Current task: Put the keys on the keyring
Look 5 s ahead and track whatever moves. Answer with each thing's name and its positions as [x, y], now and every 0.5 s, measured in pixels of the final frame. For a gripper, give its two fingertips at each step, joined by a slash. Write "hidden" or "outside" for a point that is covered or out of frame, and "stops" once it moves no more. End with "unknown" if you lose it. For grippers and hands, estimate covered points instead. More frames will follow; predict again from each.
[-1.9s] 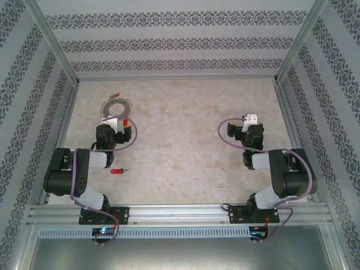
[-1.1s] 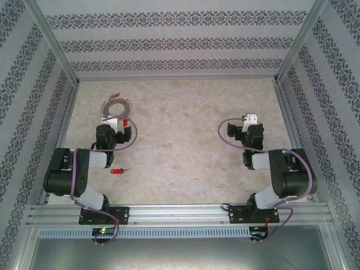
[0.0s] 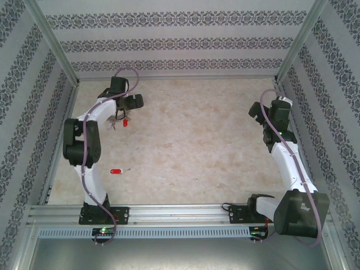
metal ring plate with keyrings and tagged keys: [116, 109] [118, 109] [142, 118] [180, 143] [189, 150] stops
robot's left gripper: [121, 106]/[139, 102] [131, 109]/[146, 105] [152, 118]/[167, 116] [192, 152]/[206, 159] [159, 114]/[176, 118] [141, 129]/[159, 130] [137, 133]/[155, 129] [134, 136]/[151, 131] [132, 136]/[149, 130] stops
robot's right gripper: [257, 107]/[275, 117] [244, 114]/[260, 124] [242, 118]/[258, 128] [242, 118]/[259, 128] [217, 136]/[230, 138] [187, 139]/[192, 138] [174, 140]/[177, 138] [177, 137]/[178, 136] [175, 138]/[178, 136] stops

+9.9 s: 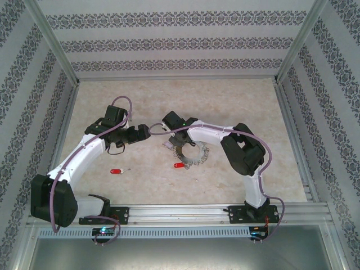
metal ring plate with keyrings and tagged keys: [191, 151] [192, 151] [193, 151] [194, 151] [194, 151] [194, 151] [196, 153] [197, 153] [196, 155] stops
robot's left gripper: [130, 140]/[148, 135] [130, 141]/[148, 135] [130, 141]/[148, 136] [129, 142]/[147, 136] [129, 142]/[147, 136] [129, 142]/[147, 136] [130, 142]/[147, 136] [130, 126]/[147, 122] [142, 122]/[156, 126] [160, 124]/[167, 134] [149, 121]/[160, 129]
robot's right gripper: [178, 141]/[181, 137] [178, 140]/[180, 137] [179, 140]/[180, 138] [180, 139]/[181, 137] [181, 139]/[183, 136] [182, 138]/[183, 137] [183, 138]/[183, 138] [187, 136]/[187, 136] [183, 137]/[183, 137] [182, 144]/[182, 144] [177, 145]/[179, 142]

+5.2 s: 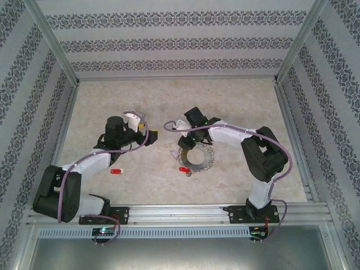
metal ring plate with keyrings and tagged keys: [196, 157] [196, 157] [196, 157] [196, 157] [196, 157] [196, 157] [197, 156] [198, 157] [198, 157] [188, 161] [182, 161]
robot's left gripper: [146, 124]/[158, 131] [141, 125]/[154, 130] [138, 126]/[152, 131] [137, 127]/[151, 130] [136, 126]/[150, 130] [136, 126]/[150, 130] [136, 126]/[150, 130] [137, 126]/[150, 130] [154, 120]/[162, 129] [179, 140]/[179, 150] [184, 149]/[183, 158]
robot's right gripper: [181, 145]/[182, 142] [185, 147]/[185, 146] [183, 147]/[184, 145] [179, 142]/[184, 140] [181, 144]/[186, 141] [183, 145]/[186, 143] [185, 145]/[188, 143] [188, 144]/[188, 144] [189, 142]/[189, 142] [190, 149]/[190, 149] [186, 152]/[186, 152]

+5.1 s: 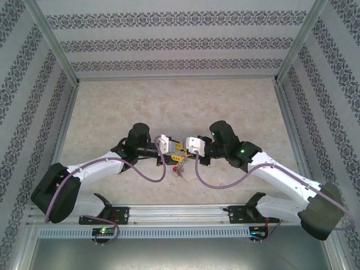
robot's left gripper: [184, 151]/[184, 159] [184, 152]/[184, 155] [184, 153]/[184, 154] [185, 154]/[185, 155] [186, 154]/[186, 155] [185, 154]/[185, 154] [185, 155]/[185, 155] [184, 153]/[184, 156] [183, 151]/[183, 155] [183, 152]/[183, 155] [185, 151]/[185, 151]
robot's right gripper: [185, 152]/[185, 152] [184, 153]/[184, 153] [184, 153]/[184, 153] [185, 154]/[186, 150] [191, 153]/[192, 147] [191, 164]/[191, 157] [186, 159]/[187, 155] [186, 155]/[186, 155] [186, 153]/[186, 153] [184, 154]/[184, 154] [190, 155]/[191, 150]

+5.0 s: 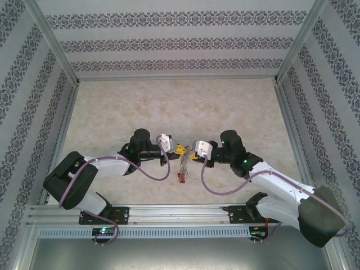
metal ring plate with keyrings and tagged keys: [184, 161] [187, 156] [188, 155] [188, 157] [183, 158] [183, 158] [187, 153] [187, 152] [187, 153] [187, 155] [185, 157]
robot's left gripper: [185, 151]/[185, 151] [187, 149]/[187, 149] [187, 147]/[187, 148] [186, 145]/[186, 148] [183, 151]/[183, 152] [183, 150]/[183, 151] [186, 144]/[186, 145] [187, 143]/[187, 144] [187, 141]/[187, 144] [184, 146]/[184, 150] [184, 149]/[184, 153]
robot's right gripper: [190, 155]/[191, 150] [190, 151]/[191, 146] [189, 149]/[189, 148] [190, 149]/[190, 149] [186, 152]/[186, 152] [188, 152]/[188, 149] [191, 149]/[193, 144] [189, 145]/[190, 141] [189, 143]/[189, 143] [187, 147]/[187, 147] [187, 151]/[187, 151]

